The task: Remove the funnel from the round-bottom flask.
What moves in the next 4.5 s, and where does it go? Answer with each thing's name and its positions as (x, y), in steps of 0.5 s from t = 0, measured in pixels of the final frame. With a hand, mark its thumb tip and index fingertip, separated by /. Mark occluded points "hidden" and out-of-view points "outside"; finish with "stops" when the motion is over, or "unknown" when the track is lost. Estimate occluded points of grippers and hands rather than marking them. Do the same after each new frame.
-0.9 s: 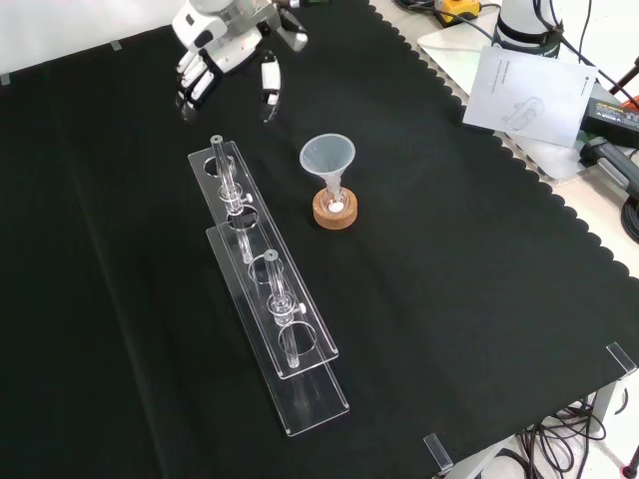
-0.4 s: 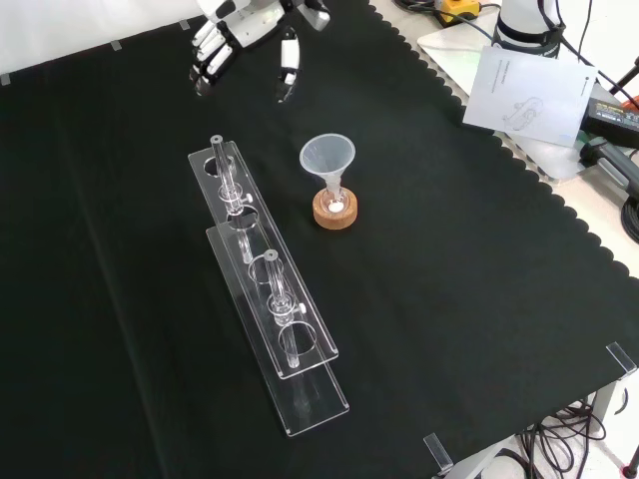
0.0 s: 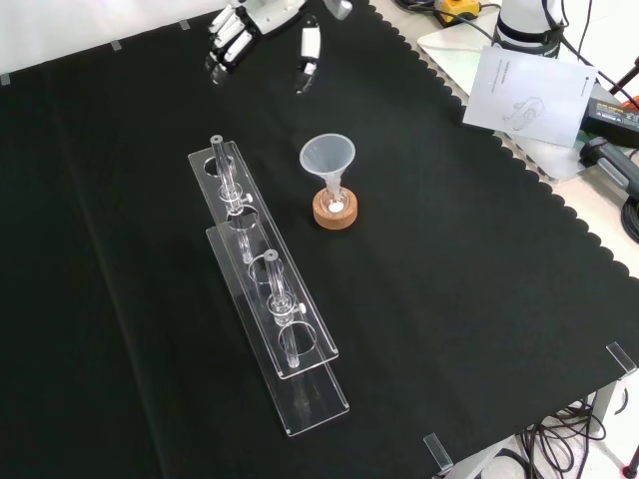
translucent plastic funnel: (329, 162) (329, 162) (329, 162) (329, 162) (329, 162) (329, 162) (329, 162) (329, 162) (332, 156) (334, 147)
white five-fingered robot hand: (300, 93)/(219, 83) (344, 104)/(261, 98) (371, 118)/(280, 114) (378, 135)/(283, 136) (377, 149)/(284, 154) (375, 163)/(286, 172) (371, 165)/(288, 175) (366, 168)/(290, 179) (365, 164)/(295, 171) (365, 155)/(297, 159)

